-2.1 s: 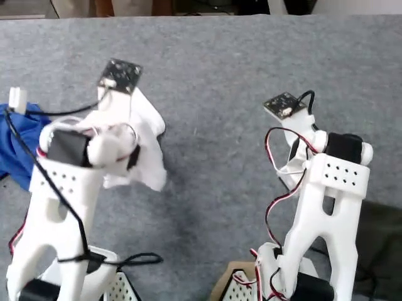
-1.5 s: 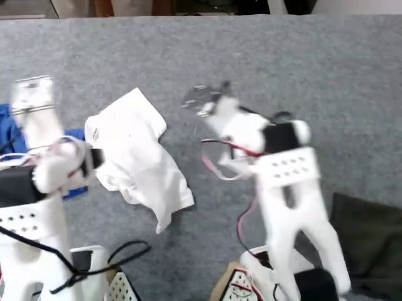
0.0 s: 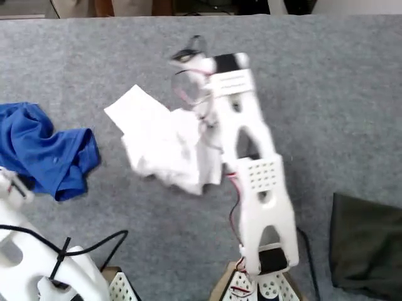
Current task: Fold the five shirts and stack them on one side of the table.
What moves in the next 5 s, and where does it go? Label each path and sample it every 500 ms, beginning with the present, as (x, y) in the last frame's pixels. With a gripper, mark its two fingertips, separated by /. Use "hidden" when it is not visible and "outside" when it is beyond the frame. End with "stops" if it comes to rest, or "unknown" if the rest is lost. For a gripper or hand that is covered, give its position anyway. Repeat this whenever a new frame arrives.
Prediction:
white T-shirt: (170, 143) (234, 127) (242, 127) (242, 127) (240, 127) (226, 131) (225, 135) (227, 138) stops
left gripper: (24, 204)/(30, 199) (69, 169)/(79, 167) (82, 164)/(92, 162) (75, 166)/(85, 163) (74, 167)/(84, 163) (63, 171)/(73, 167) (88, 161)/(100, 159) (124, 146)/(137, 147) (142, 141)/(160, 142) (154, 139)/(173, 134) (156, 137)/(174, 132)
right gripper: (206, 125)/(210, 123) (280, 129)/(283, 127) (283, 113)/(295, 107) (222, 115)/(237, 107) (198, 103)/(204, 99) (151, 98)/(155, 94) (202, 107)/(210, 102) (281, 120)/(291, 114) (300, 130)/(311, 124) stops

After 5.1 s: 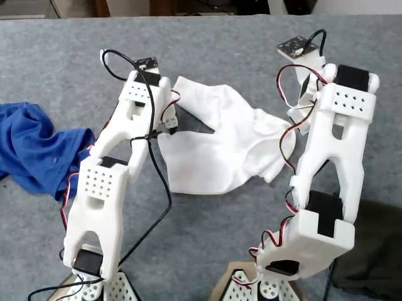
white T-shirt: (227, 139) (227, 139) (227, 139) (226, 139) (204, 128) (163, 121) (149, 124) (148, 133) (149, 135) (161, 146) (174, 168)
left gripper: (157, 137)/(175, 132) (158, 136)/(176, 132) (157, 142)/(168, 143) (158, 144)/(163, 145) (115, 118)/(119, 117) (67, 95)/(73, 91) (42, 94)/(49, 90) (48, 129)/(53, 126) (52, 140)/(56, 138) (56, 156)/(60, 154) (56, 174)/(61, 173)
right gripper: (298, 129)/(310, 123) (298, 129)/(310, 123) (298, 129)/(310, 123) (298, 129)/(310, 123) (246, 115)/(260, 108) (214, 126)/(227, 120) (243, 110)/(257, 104) (222, 127)/(236, 120) (209, 145)/(217, 141) (252, 170)/(256, 168) (278, 200)/(282, 197)

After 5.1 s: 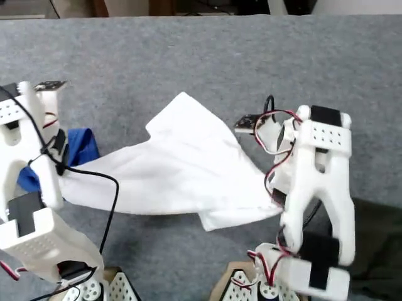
left gripper: (57, 177)/(61, 175) (51, 180)/(55, 178) (48, 183)/(52, 181) (50, 186)/(54, 184) (52, 188)/(56, 187) stops
right gripper: (281, 204)/(286, 201) (227, 149)/(239, 143) (192, 115)/(207, 107) (185, 113)/(199, 104) (177, 110)/(190, 102) (183, 111)/(191, 107) (192, 108)/(197, 106) (200, 103)/(205, 101) (199, 97)/(208, 95) (182, 85)/(201, 80) (177, 97)/(193, 93)

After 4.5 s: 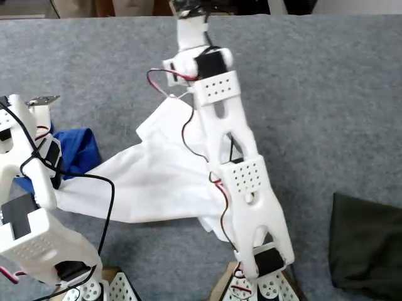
white T-shirt: (175, 174) (174, 174) (174, 174) (174, 175) (175, 175) (175, 141) (160, 100) (82, 164) (60, 188) stops
left gripper: (53, 190)/(57, 189) (53, 190)/(57, 189) (52, 191)/(56, 189) (50, 193)/(53, 191) (48, 194)/(52, 193) (49, 142)/(55, 139) (8, 73)/(14, 71) (0, 105)/(2, 106) (0, 125)/(2, 127) stops
right gripper: (182, 85)/(201, 80) (177, 97)/(193, 93) (172, 109)/(185, 105) (177, 112)/(186, 109) (187, 112)/(192, 110) (200, 34)/(205, 33) (283, 3)/(290, 2) (343, 31)/(351, 29) (227, 85)/(237, 78) (139, 159)/(151, 144) (116, 187)/(129, 174)

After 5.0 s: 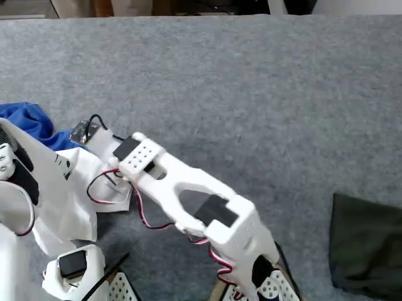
white T-shirt: (60, 187) (94, 182) (127, 177) (160, 172) (178, 172) (188, 173) (188, 174) (188, 174) (187, 167) (187, 161) (187, 161)
left gripper: (0, 125)/(2, 127) (21, 122)/(24, 123) (41, 119)/(45, 119) (62, 115)/(67, 115) (77, 122)/(83, 122) (86, 131)/(92, 130) (84, 141)/(90, 140) (84, 142)/(90, 142) (84, 142)/(90, 142) (85, 144)/(90, 143) (82, 148)/(88, 147)
right gripper: (116, 187)/(129, 174) (164, 179)/(174, 170) (211, 170)/(218, 165) (259, 162)/(263, 160) (285, 168)/(290, 166) (266, 181)/(275, 176) (181, 204)/(195, 191) (183, 204)/(190, 199) (183, 139)/(188, 136) (185, 108)/(190, 105) (161, 125)/(173, 116)

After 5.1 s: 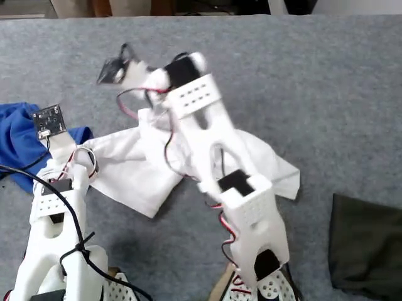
white T-shirt: (187, 161) (183, 164) (181, 164) (181, 164) (182, 164) (183, 163) (184, 159) (185, 152) (185, 139) (179, 113) (178, 130)
left gripper: (82, 149)/(87, 148) (66, 149)/(72, 147) (60, 150)/(65, 148) (59, 150)/(65, 148) (60, 149)/(66, 147) (60, 149)/(66, 147) (60, 149)/(66, 147) (60, 149)/(66, 147) (58, 140)/(64, 138) (45, 95)/(53, 93) (13, 90)/(22, 86)
right gripper: (156, 129)/(170, 118) (139, 151)/(150, 142) (128, 162)/(139, 154) (130, 163)/(138, 157) (139, 157)/(144, 153) (148, 144)/(153, 140) (163, 124)/(168, 120) (179, 98)/(184, 95) (197, 68)/(202, 65) (252, 24)/(259, 22) (328, 59)/(336, 57)

